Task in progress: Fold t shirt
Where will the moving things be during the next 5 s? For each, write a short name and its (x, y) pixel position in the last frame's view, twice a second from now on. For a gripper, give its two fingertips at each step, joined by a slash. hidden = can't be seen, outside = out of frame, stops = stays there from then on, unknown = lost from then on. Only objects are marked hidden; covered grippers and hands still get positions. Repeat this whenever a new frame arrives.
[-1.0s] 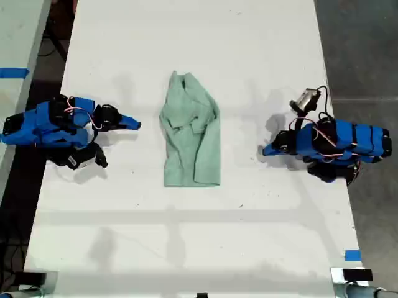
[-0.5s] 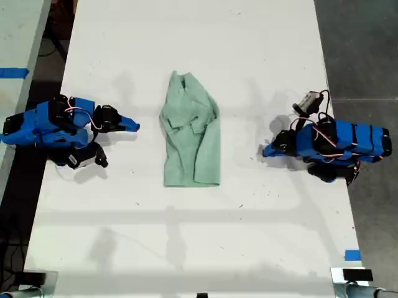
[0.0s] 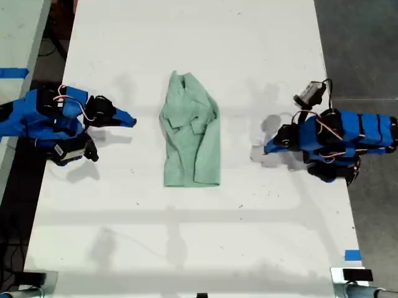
light green t-shirt: (191, 133) (191, 133) (191, 133) (190, 132) (188, 132) (188, 131) (188, 130) (193, 116) stops
robot's left gripper: (136, 127)/(136, 127) (160, 155)/(161, 155) (168, 175)/(169, 175) (168, 186)/(178, 186) (172, 183)/(173, 183) (171, 183)/(172, 183) (175, 180)/(176, 180) (177, 110)/(178, 109) (163, 68)/(169, 65) (121, 84)/(121, 84) (127, 146)/(127, 146)
robot's right gripper: (267, 150)/(267, 150) (224, 155)/(225, 155) (217, 163)/(218, 163) (216, 164)/(227, 164) (216, 169)/(227, 169) (210, 173)/(215, 173) (207, 170)/(208, 170) (206, 108)/(207, 108) (230, 75)/(244, 83) (262, 100)/(263, 100) (275, 148)/(276, 148)

